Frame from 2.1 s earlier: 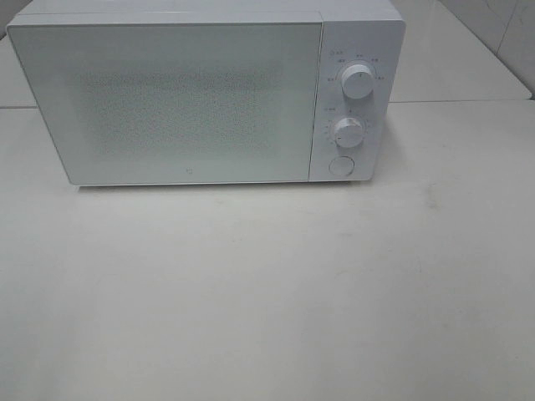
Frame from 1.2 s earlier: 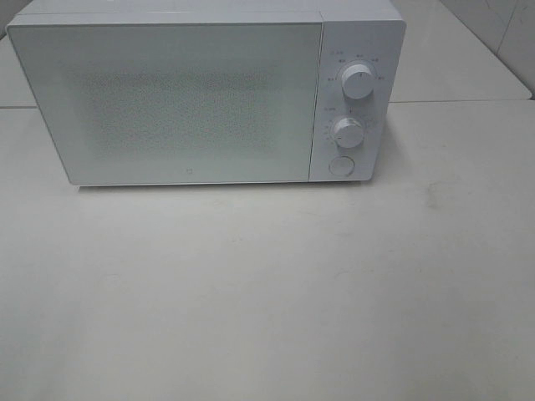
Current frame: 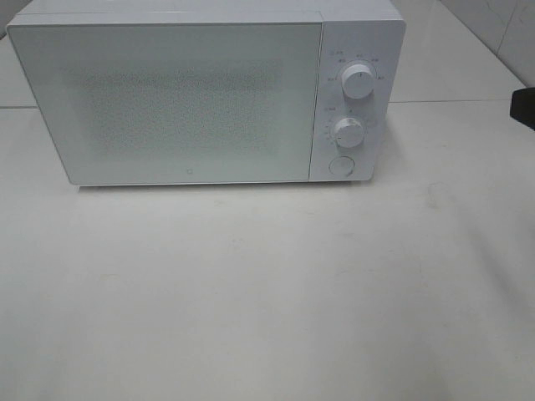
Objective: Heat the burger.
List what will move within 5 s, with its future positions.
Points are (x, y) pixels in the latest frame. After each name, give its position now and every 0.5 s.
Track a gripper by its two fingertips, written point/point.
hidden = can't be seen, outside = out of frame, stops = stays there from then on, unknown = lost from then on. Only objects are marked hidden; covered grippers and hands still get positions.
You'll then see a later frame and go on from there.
black robot gripper: (518, 95)/(525, 94) (470, 118)/(477, 117) (422, 143)/(430, 143) (375, 166)/(383, 166) (347, 171)/(355, 171) (353, 168)/(358, 169) (365, 169)/(366, 173) (372, 171)/(371, 178) (364, 176)/(363, 183) (348, 175)/(347, 181) (344, 168)/(343, 174)

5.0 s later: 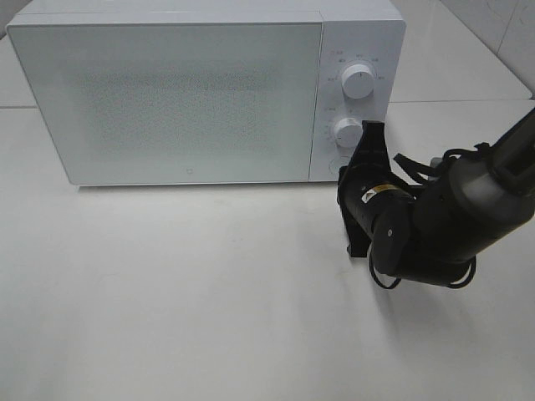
white microwave door: (179, 104) (179, 104) (179, 104) (165, 119) (131, 156) (107, 182) stops
black robot gripper: (344, 168)/(343, 174) (339, 163)/(338, 169) (339, 162)/(338, 168) (339, 161)/(338, 167) (339, 161)/(338, 167) (339, 160)/(338, 166) (341, 161)/(340, 167) (348, 175)/(348, 181) (340, 183)/(342, 188) (333, 215)/(336, 222) (345, 236)/(348, 244)

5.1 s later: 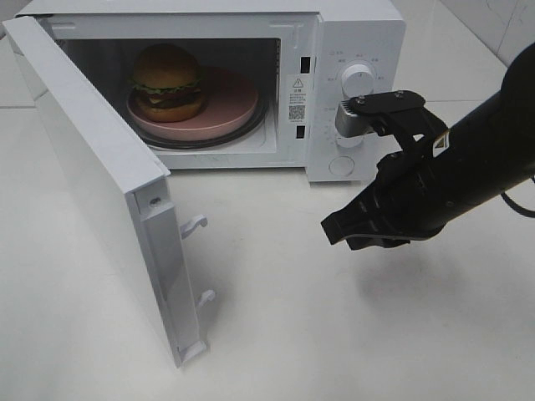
black robot gripper: (348, 240)/(352, 247) (359, 218)/(363, 228) (370, 197)/(374, 208) (375, 199)/(378, 206) (373, 195)/(383, 199) (344, 176)/(377, 181) (311, 168)/(337, 173) (277, 160)/(297, 166) (254, 153)/(273, 161) (235, 145)/(253, 156) (216, 138)/(232, 151)

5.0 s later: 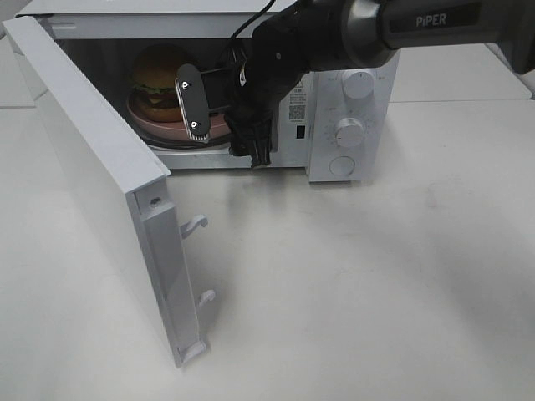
pink plate: (193, 104) (193, 104) (193, 104) (199, 106) (204, 108) (197, 105) (186, 103) (199, 117) (211, 130) (236, 146) (265, 162)
burger: (167, 84) (167, 84) (167, 84) (173, 85) (178, 87) (169, 86) (156, 86) (165, 102) (174, 118) (199, 132) (228, 147)
black robot gripper: (216, 138)/(232, 151) (208, 135)/(219, 150) (201, 131)/(206, 149) (205, 132)/(209, 147) (209, 133)/(211, 146) (208, 132)/(210, 144) (208, 134)/(210, 146) (222, 148)/(225, 160) (237, 162)/(240, 173) (262, 181)/(267, 193) (291, 201)/(296, 214)

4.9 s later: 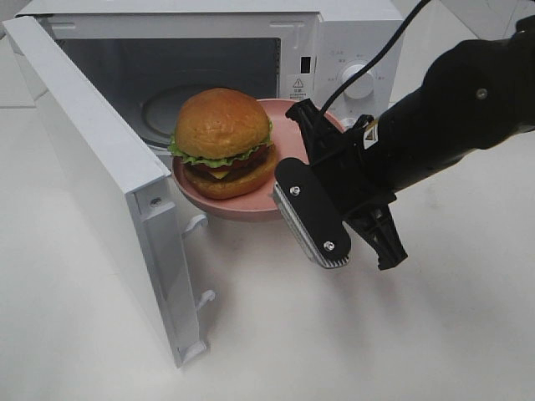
pink plate: (259, 160) (283, 175) (313, 192) (371, 195) (443, 187) (492, 174) (533, 159) hidden hidden (533, 280) (533, 280)
burger: (223, 144) (246, 158) (275, 172) (332, 168) (404, 152) (470, 135) (533, 117) hidden hidden hidden hidden
black robot gripper: (285, 197)/(290, 210) (317, 222)/(325, 236) (352, 249)/(362, 266) (405, 256)/(415, 275) (469, 249)/(477, 271) outside outside (533, 267)/(533, 284) (533, 297)/(533, 312) (524, 295)/(521, 309) (520, 295)/(514, 310)

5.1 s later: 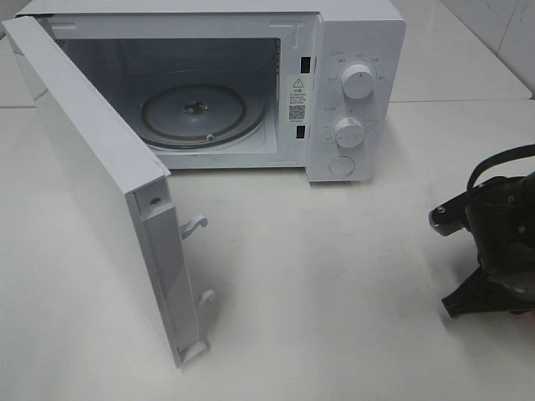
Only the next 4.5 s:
black robot gripper: (520, 296)/(514, 311) (518, 277)/(495, 291) (519, 277)/(498, 288) (529, 279)/(521, 289) outside outside outside outside outside outside

